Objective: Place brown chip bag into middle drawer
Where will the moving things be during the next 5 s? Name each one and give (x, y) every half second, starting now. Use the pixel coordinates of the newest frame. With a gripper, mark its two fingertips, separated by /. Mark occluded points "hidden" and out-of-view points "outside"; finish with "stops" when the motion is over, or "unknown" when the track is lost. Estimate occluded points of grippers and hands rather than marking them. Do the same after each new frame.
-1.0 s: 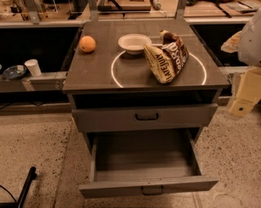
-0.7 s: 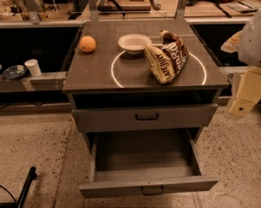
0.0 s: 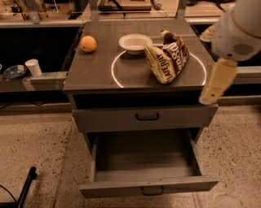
brown chip bag: (167, 57) (167, 57) (167, 57) (167, 57) (166, 58) (175, 62) (189, 82) (196, 105) (189, 122) (183, 123) (167, 133)
robot gripper with yellow fingers: (205, 102)/(201, 38) (186, 84)/(177, 28) (178, 80)/(165, 33) (172, 80)/(159, 43) (165, 79)/(159, 52) (166, 70)/(165, 61) (178, 79)/(178, 71) (186, 94)/(188, 87) (184, 108)/(186, 102) (179, 109)/(181, 104) (165, 120)/(168, 115)

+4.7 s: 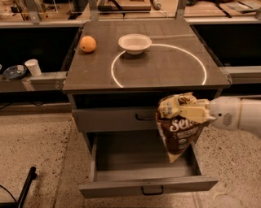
brown chip bag: (179, 125) (162, 137) (145, 149) (143, 152) (140, 155) (137, 154) (130, 154) (130, 154) (130, 156) (128, 158) (123, 160)
robot gripper with yellow fingers: (176, 111)/(178, 105) (160, 124)/(163, 119) (145, 138)/(147, 134) (141, 141)/(143, 137) (137, 145)/(139, 141) (134, 146)/(139, 140) (132, 151)/(142, 138) (128, 150)/(138, 138) (120, 150)/(130, 139) (113, 150)/(123, 139) (112, 151)/(121, 141)

